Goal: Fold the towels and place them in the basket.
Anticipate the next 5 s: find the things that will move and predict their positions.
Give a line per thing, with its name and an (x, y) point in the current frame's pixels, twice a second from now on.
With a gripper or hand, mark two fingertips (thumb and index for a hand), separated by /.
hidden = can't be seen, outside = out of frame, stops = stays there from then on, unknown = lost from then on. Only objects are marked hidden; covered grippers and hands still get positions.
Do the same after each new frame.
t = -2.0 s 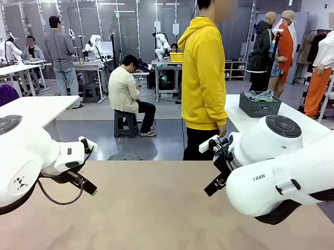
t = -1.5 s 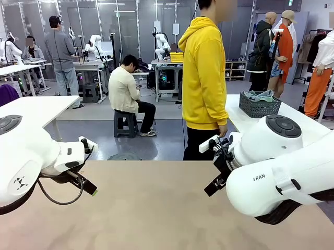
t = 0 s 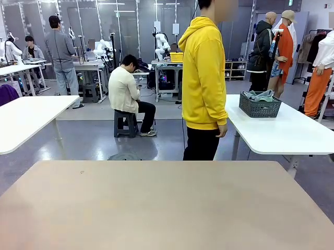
dark gray plastic basket: (260, 105) (260, 105) (260, 105) (260, 105) (258, 104) (255, 102) (257, 95) (263, 83) (265, 77) stops
blue-gray towel: (259, 97) (259, 97) (259, 97) (259, 97) (257, 97) (254, 95) (253, 89) (255, 79) (251, 80) (245, 86) (242, 91)
green towel: hidden hidden hidden hidden hidden hidden hidden (257, 86) (254, 91) (249, 98) (248, 99)
hand on the left: (226, 133)/(221, 137) (226, 133)/(221, 137) (253, 106)/(251, 113) (269, 99)/(268, 107) (267, 101)/(265, 108) (264, 98)/(262, 106) (265, 90)/(264, 98) (269, 79)/(268, 86) (271, 73)/(272, 79) stops
hand on the right: outside outside (240, 82)/(243, 87) outside outside outside outside (250, 68)/(253, 70) stops
robot's right gripper: (330, 159)/outside outside stops

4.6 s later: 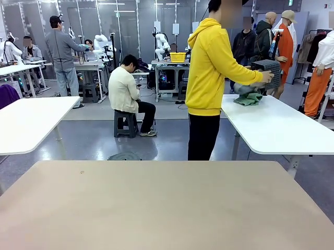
dark gray plastic basket: (266, 74) (264, 77) (262, 79) (265, 105) (298, 123) (306, 127) stops
cream towel with loop: (250, 85) (253, 91) (255, 96) hidden hidden hidden hidden (256, 97) (256, 97) (256, 97) (253, 87)
blue-gray towel: (243, 87) (242, 91) (241, 95) hidden hidden hidden hidden (241, 96) stops
hand on the left: (271, 71)/(274, 76) (268, 74)/(271, 79) (266, 76)/(268, 82) (261, 103)/(266, 111) (290, 115)/(296, 126) (282, 117)/(288, 124) (255, 124)/(256, 130) (229, 131)/(224, 136) (228, 136)/(222, 142) (228, 140)/(221, 145) (236, 107)/(233, 113)
hand on the right: (249, 66)/(253, 69) (250, 66)/(254, 69) (251, 67)/(254, 70) (256, 88)/(260, 92) (282, 101)/(286, 107) (273, 99)/(277, 106) (259, 100)/(259, 106) (245, 101)/(241, 106) (244, 92)/(243, 97) (248, 88)/(246, 93) (248, 73)/(246, 78)

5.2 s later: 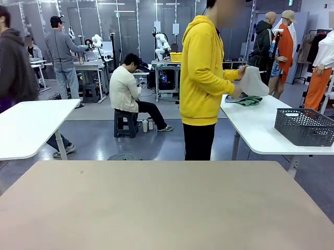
cream towel with loop: (252, 83) (233, 100) (207, 113) (184, 125) (172, 127) (160, 129) (154, 159) (152, 208) stops
hand on the left: (241, 91)/(239, 97) (233, 82)/(234, 87) (207, 87)/(206, 93) (171, 97)/(169, 103) (146, 88)/(143, 94) (122, 79)/(117, 85) (114, 111)/(110, 118) (117, 170)/(116, 177) (140, 152)/(141, 157) (160, 153)/(159, 159) (180, 155)/(176, 160)
hand on the right: (247, 66)/(246, 70) (233, 78)/(236, 82) (220, 90)/(222, 97) (204, 105)/(202, 112) (204, 94)/(202, 100) (205, 84)/(203, 89) (199, 113)/(199, 120) (189, 170)/(192, 178) (210, 147)/(212, 153) (207, 135)/(209, 140) (203, 122)/(205, 127)

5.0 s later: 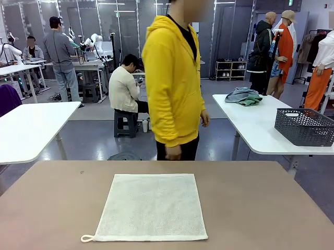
blue-gray towel: (241, 96) (241, 96) (241, 96) (241, 96) (241, 83) (231, 89) (233, 94) (251, 93) (264, 102) (246, 113) (244, 114)
hand on the left: (180, 155)/(176, 160) (217, 134)/(213, 139) (231, 143)/(226, 148) (231, 133)/(227, 138) (233, 100)/(230, 106) (241, 82)/(241, 87) (245, 96)/(244, 102) (266, 78)/(266, 85) (273, 84)/(273, 90) (244, 104)/(241, 109) (244, 109)/(240, 114)
hand on the right: (203, 122)/(205, 127) (225, 101)/(228, 104) outside outside (236, 64)/(238, 66) (233, 64)/(235, 67) (240, 73)/(242, 76) (252, 68)/(256, 71) (252, 74)/(256, 77) outside outside
robot's left gripper: outside outside (10, 187)/(21, 158) (16, 193)/(28, 165) (22, 199)/(35, 169) (61, 224)/(73, 196) (73, 231)/(85, 204) (90, 234)/(99, 209) (95, 241)/(102, 218) (95, 249)/(101, 226) outside/(101, 227)
robot's right gripper: outside (317, 171)/(330, 187) (281, 190)/(299, 218) (276, 188)/(292, 215) (269, 191)/(286, 219) (235, 212)/(248, 240) (218, 222)/(228, 249) (207, 230)/outside (201, 233)/outside (199, 228)/outside (199, 229)/outside

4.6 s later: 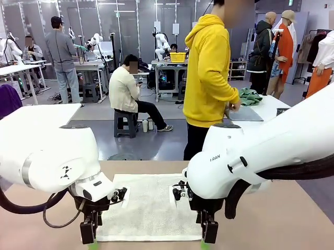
cream towel with loop: (152, 208) (152, 208) (152, 208) (152, 208) (152, 209) (152, 209) (153, 208) (153, 208) (154, 203) (154, 197) (155, 192)
blue-gray towel: (243, 113) (244, 114) (245, 115) (246, 116) (244, 116) (244, 114) (242, 109) (242, 109) (249, 117) (259, 128) (264, 135)
white rolling table: (33, 132) (33, 132) (33, 132) (33, 132) (33, 132) (33, 132) (33, 132) (37, 131) (39, 130) (41, 129) (42, 129)
hand on the left: (239, 107)/(235, 111) (245, 110)/(242, 115) (251, 113)/(249, 119) (258, 116)/(256, 122) (255, 117)/(253, 124) (254, 114)/(252, 119) (247, 102)/(246, 107) (244, 101)/(243, 106) (255, 113)/(254, 119) (269, 128)/(267, 133) (275, 136)/(273, 143)
robot's left gripper: (94, 249)/(100, 226) (95, 249)/(102, 227) outside/(102, 230) (98, 245)/(101, 238) (100, 245)/(102, 240) (101, 243)/(101, 243) (102, 234)/(102, 234) (102, 236)/(102, 236) (110, 212)/(110, 212) (118, 187)/(118, 187) (119, 178)/(119, 178)
robot's right gripper: (199, 227)/outside (200, 229)/outside (200, 230)/outside (201, 241)/(202, 248) (202, 240)/(202, 243) (202, 241)/(202, 241) (202, 235)/(202, 236) (203, 237)/(203, 237) (201, 206)/(201, 206) (194, 189)/(194, 190) (195, 177)/(195, 177)

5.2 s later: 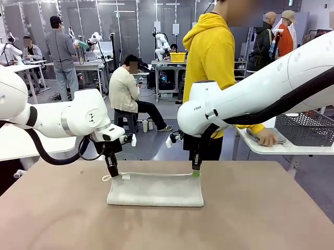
green towel: hidden hidden hidden hidden (246, 80) hidden hidden hidden hidden (250, 95) (247, 98)
white rolling table: (42, 129) (42, 129) (42, 129) (43, 128) (45, 126) (50, 124) (57, 121) (64, 118) (72, 114) (81, 111) (83, 111)
hand on the left: (276, 138)/(273, 145) (250, 125)/(246, 128) outside outside outside outside outside outside outside (277, 78)/(278, 84) outside
hand on the right: outside outside outside outside (250, 64)/(251, 68) (246, 66)/(248, 70) (239, 71)/(242, 75) (233, 76)/(236, 79) (249, 70)/(253, 73) (250, 72)/(254, 76) outside
robot's left gripper: (118, 177)/(118, 177) (119, 178)/(119, 176) (122, 178)/(122, 173) (121, 178)/(122, 168) (121, 178)/(121, 167) (115, 177)/(106, 168) (92, 190)/(80, 178) (82, 192)/(72, 179) stops
robot's right gripper: (196, 175)/(196, 175) (196, 172)/(195, 174) (196, 165)/(192, 177) (195, 166)/(192, 177) (195, 165)/(191, 177) (205, 165)/(194, 176) (211, 175)/(190, 179) (207, 177)/(186, 177) (207, 182)/(184, 180) (206, 190)/(184, 183) (207, 191)/(185, 184)

